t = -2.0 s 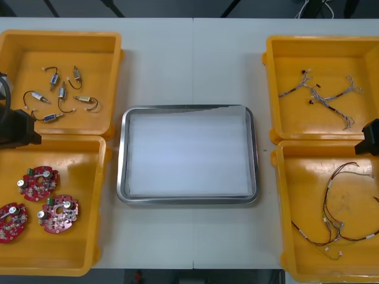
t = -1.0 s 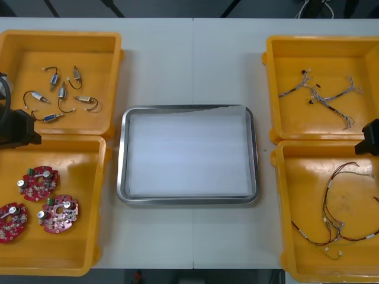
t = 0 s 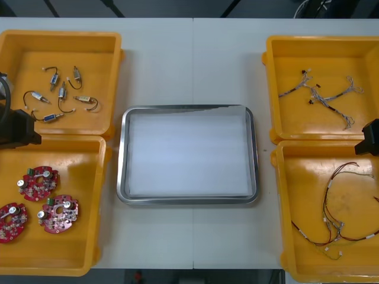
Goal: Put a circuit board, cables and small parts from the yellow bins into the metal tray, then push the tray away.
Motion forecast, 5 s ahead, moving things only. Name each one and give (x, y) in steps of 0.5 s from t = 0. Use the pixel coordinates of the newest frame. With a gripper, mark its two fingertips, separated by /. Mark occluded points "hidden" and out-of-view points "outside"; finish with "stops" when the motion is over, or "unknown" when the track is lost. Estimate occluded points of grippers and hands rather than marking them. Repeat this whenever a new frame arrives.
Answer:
right gripper: (362, 144)/(372, 153) (362, 144)/(372, 153) (362, 144)/(372, 153) (362, 144)/(372, 153) (362, 144)/(372, 153) (366, 148)/(376, 156) outside outside outside (370, 215)/(378, 232) (364, 219)/(376, 239)

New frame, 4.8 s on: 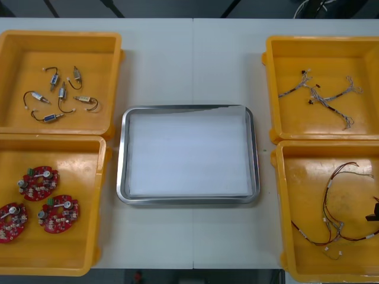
red round circuit board: (9, 222) (9, 222) (9, 222) (9, 222) (8, 224) (6, 225) (4, 219) (1, 212) (1, 193) (1, 165) (1, 137)
red and black cable harness: (361, 231) (361, 231) (361, 231) (361, 231) (363, 232) (367, 225) (368, 205) (370, 184) (364, 174) (355, 170) (345, 167)
left gripper: outside outside (12, 196)/(2, 204) (14, 201)/(4, 210) (15, 207)/(6, 217) (13, 210)/(6, 221) outside outside outside outside outside
right gripper: (367, 218)/(378, 238) (360, 220)/(372, 241) (354, 222)/(366, 245) (357, 228)/(363, 239) (359, 233)/(362, 238) outside outside outside outside outside (359, 162)/(364, 167)

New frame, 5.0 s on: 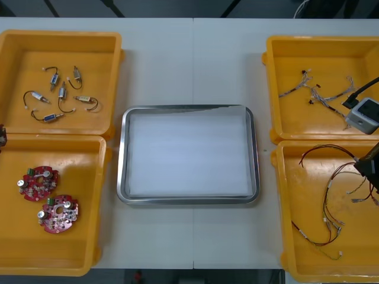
red round circuit board: (1, 137) (41, 145) (81, 153) (119, 161) (138, 168) (146, 170) (150, 172) stops
red and black cable harness: (345, 167) (343, 163) (341, 160) (339, 157) (339, 157) (339, 157) (339, 157) (339, 157) (339, 157) (339, 159) (321, 161)
left gripper: outside outside outside (121, 146)/(117, 154) (139, 154)/(136, 163) (147, 157)/(144, 166) (152, 159)/(149, 168) (155, 157)/(147, 169) (157, 150)/(145, 162) (137, 124)/(122, 138) (101, 92)/(84, 109)
right gripper: (359, 162)/(364, 167) (357, 158)/(361, 163) (354, 153)/(358, 159) (352, 150)/(356, 156) (352, 150)/(356, 156) (352, 150)/(356, 156) (352, 150)/(356, 156) (352, 150)/(356, 156) (352, 150)/(356, 156) (351, 152)/(355, 157) (332, 153)/(336, 159)

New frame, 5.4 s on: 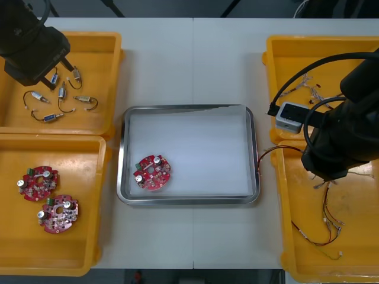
red and black cable harness: (297, 162) (256, 152) (231, 165) (218, 174) (211, 179) stops
small solenoid with black lead: (36, 98) (36, 98) (36, 98) (36, 98) (36, 98) (36, 98) (36, 98) (37, 97) (37, 97) (36, 93) (50, 91)
left gripper: (72, 69)/(53, 88) (45, 62)/(31, 82) (25, 64)/(12, 83) (24, 67)/(12, 85) (37, 76)/(25, 93) (42, 82)/(30, 99) (46, 86)/(34, 102) (43, 92)/(37, 100) (43, 93)/(38, 99) (43, 90)/(36, 96) (57, 87)/(50, 93)
right gripper: (309, 154)/(312, 160) (264, 141)/(264, 148) (231, 154)/(231, 160) (215, 164)/(214, 171) (206, 169)/(205, 176) (206, 163)/(202, 180) (218, 153)/(214, 173) (252, 128)/(249, 148) (296, 111)/(294, 133) (327, 100)/(325, 122) (338, 91)/(342, 110)

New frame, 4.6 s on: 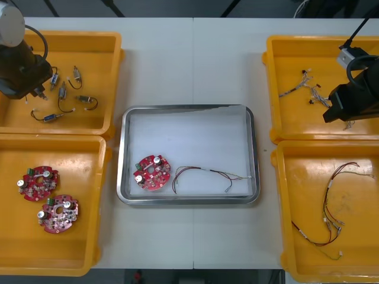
small solenoid with black lead: (36, 92) (54, 90) (72, 88) (93, 90) (124, 109) (136, 119) (147, 129) hidden hidden hidden (143, 133)
thin grey cable harness: (338, 93) (338, 93) (338, 93) (338, 93) (338, 93) (338, 93) (338, 93) (338, 93) (339, 96) (350, 86) (362, 76)
left gripper: (43, 89)/(36, 95) (61, 86)/(54, 93) (79, 84)/(72, 90) (101, 86)/(93, 93) (131, 106)/(124, 112) (143, 116)/(136, 122) (155, 127)/(148, 132) (152, 130)/(141, 138) (158, 127)/(140, 141) (124, 96)/(110, 115) (91, 66)/(80, 89)
right gripper: (332, 98)/(330, 120) (339, 89)/(345, 108) (346, 79)/(359, 96) (348, 73)/(366, 89) (335, 83)/(348, 99) (332, 90)/(345, 104) (329, 98)/(342, 110) (330, 96)/(338, 108) (332, 98)/(335, 102) (347, 81)/(351, 86) (362, 65)/(368, 69)

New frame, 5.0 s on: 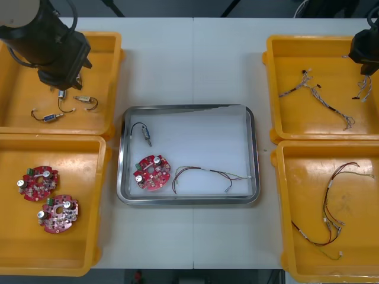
thin grey cable harness: (362, 76) (330, 83) (297, 91) (244, 114) (214, 135) (211, 139) stops
left gripper: (91, 66)/(80, 89) (62, 66)/(47, 83) (40, 64)/(21, 77) (36, 56)/(14, 63) (46, 54)/(26, 60) (57, 64)/(39, 67) (61, 75)/(44, 78) (59, 79)/(51, 80) (56, 77)/(48, 78) (54, 76)/(46, 77) (51, 75)/(43, 76)
right gripper: (362, 65)/(368, 69) (332, 74)/(334, 79) (300, 84)/(299, 90) (249, 108)/(248, 114) (217, 132)/(215, 138) (214, 137)/(213, 143) (215, 128)/(208, 147) (235, 122)/(229, 141) (274, 123)/(269, 141) (314, 123)/(309, 141) (354, 123)/(349, 141)

